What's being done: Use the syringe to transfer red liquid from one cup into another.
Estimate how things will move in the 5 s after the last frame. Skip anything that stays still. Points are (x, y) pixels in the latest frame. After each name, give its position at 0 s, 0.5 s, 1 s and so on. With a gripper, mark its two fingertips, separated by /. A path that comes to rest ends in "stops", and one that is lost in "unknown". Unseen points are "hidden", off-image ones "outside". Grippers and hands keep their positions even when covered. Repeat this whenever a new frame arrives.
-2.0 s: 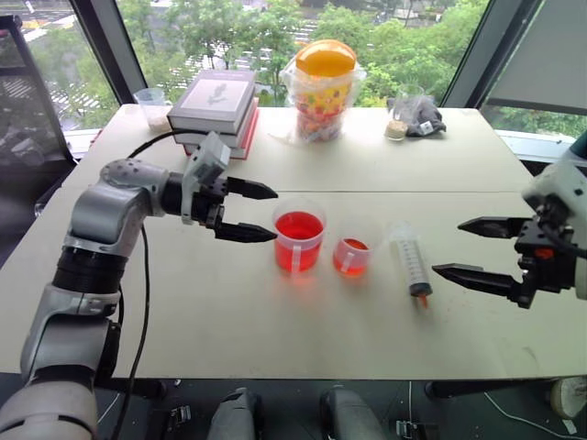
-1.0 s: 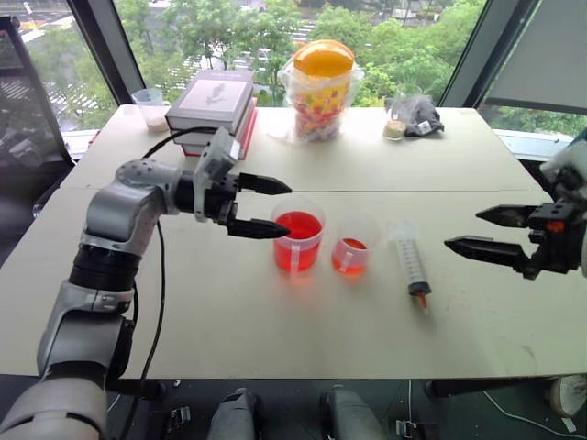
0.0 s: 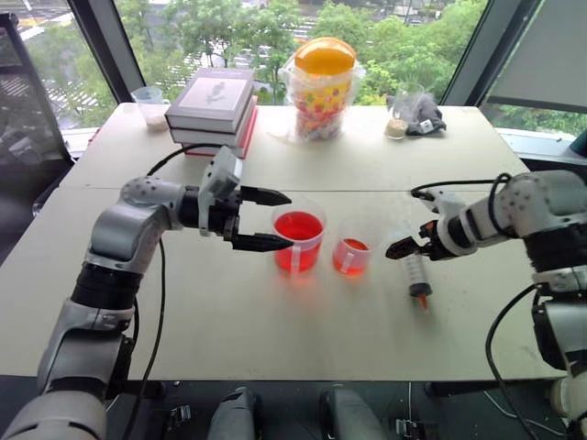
clear syringe with orange tip: (411, 261) (426, 226) (442, 190) (373, 109) (305, 164) (297, 191) (297, 195) (299, 195) (303, 192) stops
left gripper: (293, 202)/(294, 243) (292, 195)/(294, 237) (292, 188)/(294, 230) (289, 160)/(293, 202) (272, 142)/(278, 183) (273, 129)/(280, 168) (291, 128)/(298, 167) (304, 139)/(308, 162) (309, 147)/(312, 153) (309, 143)/(312, 148) (310, 140)/(314, 146)
right gripper: (392, 246)/(385, 256) (410, 217)/(404, 224) (428, 188)/(423, 192) (380, 100)/(352, 111) (312, 158)/(286, 169) (305, 183)/(280, 193) (305, 187)/(280, 197) (307, 187)/(282, 198) (310, 183)/(285, 195) (311, 184)/(286, 196) (313, 188)/(288, 200)

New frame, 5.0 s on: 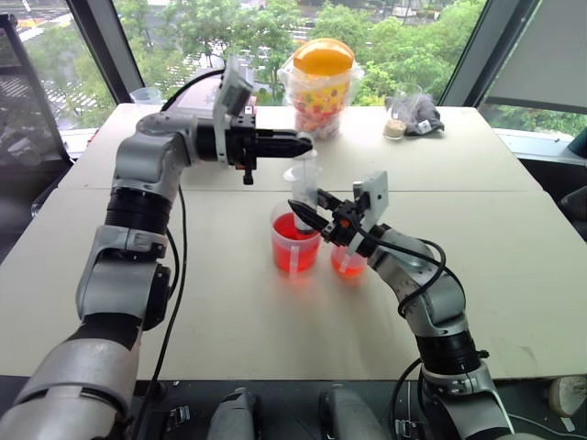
clear syringe with orange tip: (305, 192) (305, 192) (295, 192) (304, 176) (352, 133) (383, 129) (380, 154) (377, 178) (379, 175) (375, 182) (372, 186)
left gripper: (310, 140)/(314, 146) (310, 138)/(314, 144) (304, 114)/(310, 143) (288, 111)/(298, 149) (286, 99)/(296, 134) (304, 97)/(314, 130) (349, 99)/(356, 123) (394, 101)/(399, 116) (399, 108)/(402, 114) (394, 124)/(397, 129) (392, 133)/(394, 138)
right gripper: (313, 188)/(288, 200) (313, 188)/(288, 200) (305, 192)/(280, 204) (312, 175)/(286, 188) (361, 134)/(329, 146) (393, 132)/(357, 142) (389, 155)/(356, 164) (386, 178)/(355, 186) (387, 174)/(356, 181) (384, 177)/(352, 185) (382, 179)/(350, 188)

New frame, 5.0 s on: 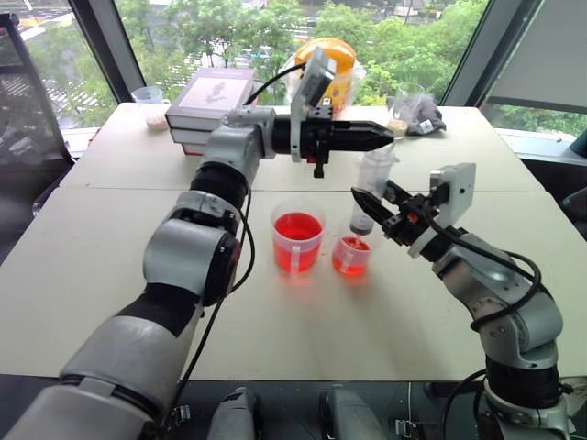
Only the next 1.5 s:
clear syringe with orange tip: (372, 186) (381, 171) (422, 141) (441, 227)
left gripper: (392, 133)/(394, 138) (339, 111)/(347, 141) (300, 151)/(307, 181) (301, 167)/(310, 199)
right gripper: (382, 179)/(350, 188) (391, 162)/(360, 170) (428, 130)/(400, 137) (432, 218)/(421, 225)

